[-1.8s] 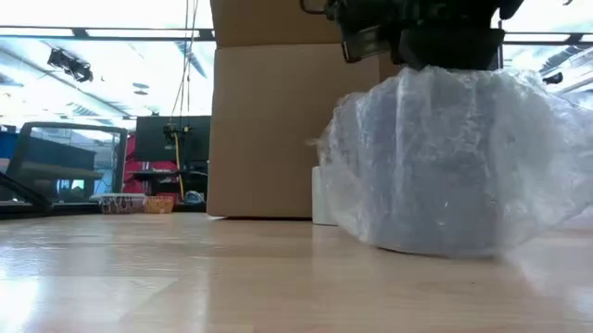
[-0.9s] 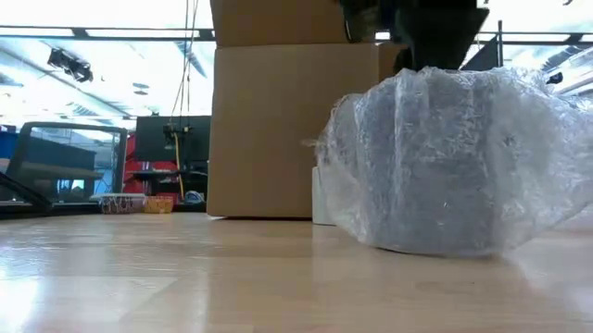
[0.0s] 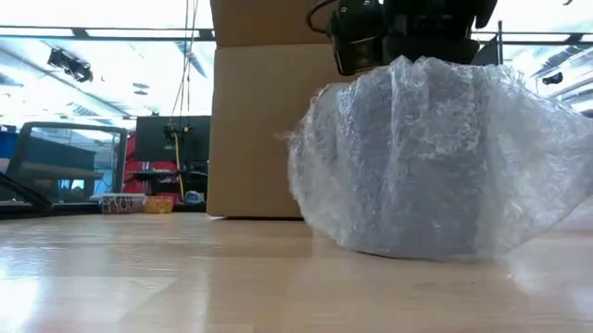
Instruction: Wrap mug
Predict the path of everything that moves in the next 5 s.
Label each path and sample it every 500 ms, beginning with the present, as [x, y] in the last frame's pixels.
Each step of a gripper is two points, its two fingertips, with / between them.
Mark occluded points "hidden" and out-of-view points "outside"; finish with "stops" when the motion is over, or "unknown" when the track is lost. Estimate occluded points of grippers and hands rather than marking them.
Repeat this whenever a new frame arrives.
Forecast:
bubble-wrapped mug: [430, 159] [427, 158] [425, 158] [419, 158] [401, 155] [396, 69] hidden hidden hidden hidden hidden
right gripper: [428, 159]/[417, 159] [404, 105]/[394, 109] [395, 78]/[385, 81] [406, 116]/[393, 118] [400, 156]/[387, 156] [397, 74]/[385, 76] outside outside outside outside [283, 106]/[276, 109]

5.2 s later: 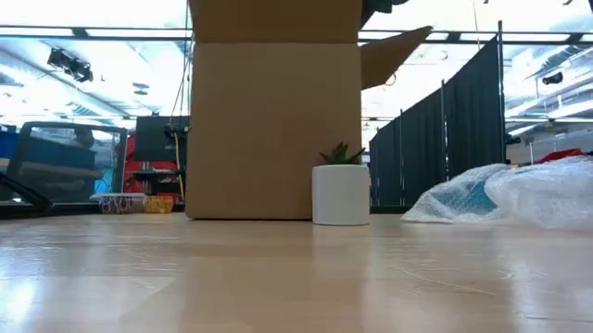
open cardboard box: [280, 111] [278, 107] [283, 106] [288, 105] [329, 105] [348, 105] [321, 105] [312, 106] stops
succulent in white pot: [341, 190] [349, 188] [355, 187] [361, 186] [362, 186] [360, 186] [354, 185] stops
left gripper: outside [271, 2]/[269, 0] [274, 6]/[270, 4] [277, 10]/[270, 8] outside outside outside outside outside outside [67, 74]/[74, 67]
right gripper: [283, 106]/[276, 109] [278, 111]/[271, 114] [289, 109]/[281, 112] [299, 107]/[292, 110] [341, 104]/[333, 107] [358, 102]/[351, 105] [326, 102]/[319, 105] [326, 56]/[319, 58] outside outside outside

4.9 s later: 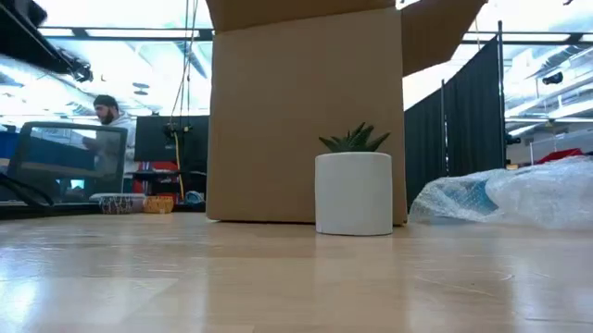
open cardboard box: [312, 106] [312, 106] [312, 106] [309, 106] [300, 106] [292, 106] stops
succulent in white pot: [354, 185] [354, 185] [354, 185] [354, 185] [340, 185] [310, 186] [253, 184] [183, 182] [173, 184] [164, 187] [158, 188]
left gripper: [67, 74]/[74, 67] outside outside [51, 91]/[46, 92] [73, 105]/[83, 93] [87, 125]/[96, 114] [119, 157]/[127, 146] [145, 166]/[154, 155] [177, 181]/[185, 171] [208, 196]/[215, 188] [197, 209]/[203, 203]
right gripper: outside outside [506, 116]/[499, 108] [426, 183]/[421, 177] [385, 211]/[380, 206] [359, 204]/[352, 198] [319, 181]/[313, 175] [266, 158]/[260, 151] [272, 164]/[265, 158] [277, 171]/[270, 164] [279, 175]/[273, 168]

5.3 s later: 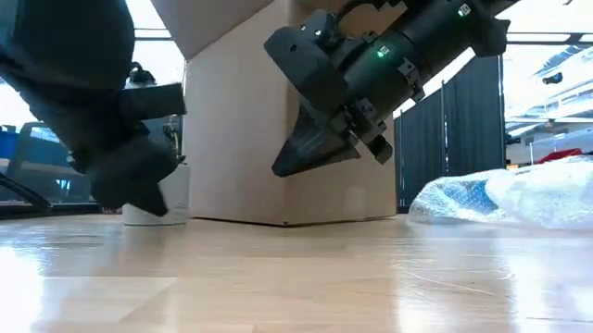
succulent in white pot: [157, 189] [149, 189] [149, 189] [136, 189] [120, 189] [108, 189] stops
left gripper: [161, 216]/[167, 211] [107, 218]/[115, 214] [137, 154]/[144, 144] [121, 170]/[143, 161] [95, 207]/[133, 198] [65, 219]/[109, 215] [83, 173]/[107, 170] [130, 131]/[139, 124] [129, 107]/[131, 101] [117, 79]/[109, 74] [106, 51]/[87, 46]
right gripper: [279, 177]/[271, 169] [268, 170]/[260, 163] [265, 170]/[258, 164] [264, 170]/[257, 164] [264, 169]/[256, 163] [264, 165]/[257, 159] [259, 149]/[253, 144] [271, 174]/[265, 169] [321, 203]/[315, 198] [383, 211]/[376, 207] [446, 219]/[438, 216]

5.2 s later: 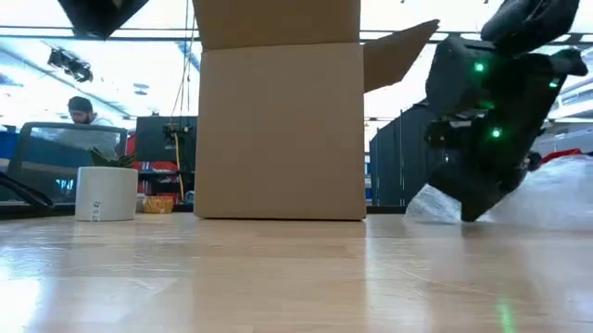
bubble wrap sheet: [522, 194] [485, 200] [448, 206] [417, 211] [409, 212] [408, 212] [411, 213] [412, 195] [382, 188] [350, 191] [334, 198]
left gripper: [102, 40]/[79, 35] outside outside outside outside outside [243, 182]/[257, 167] [224, 228]/[251, 216] [128, 228]/[131, 218] [114, 187]/[102, 174] [171, 184]/[196, 168]
right gripper: [471, 222]/[462, 219] [413, 218]/[403, 213] [356, 215]/[344, 207] [310, 212]/[296, 203] outside [393, 125]/[380, 116] [390, 179]/[379, 172] [503, 197]/[494, 190] outside outside [542, 99]/[528, 94]

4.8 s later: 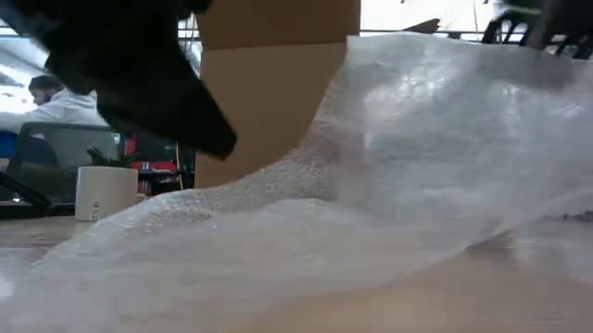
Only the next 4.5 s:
bubble wrap sheet: [347, 192] [314, 206] [298, 208] [293, 209] [297, 216] [301, 220] [305, 218] [310, 216] [305, 220] [301, 231]
left gripper: [223, 159]/[235, 141] [92, 222]/[138, 209] [13, 236]/[54, 223] [1, 224]/[11, 216] outside outside outside [2, 228]/[19, 224] outside outside
right gripper: [553, 92]/[536, 85] [526, 111]/[516, 106] [472, 77]/[467, 73] [408, 131]/[400, 126] [453, 148]/[446, 145] [453, 155]/[447, 153] [512, 158]/[504, 155] [591, 158]/[579, 155] [583, 200]/[577, 196] [545, 116]/[533, 112]

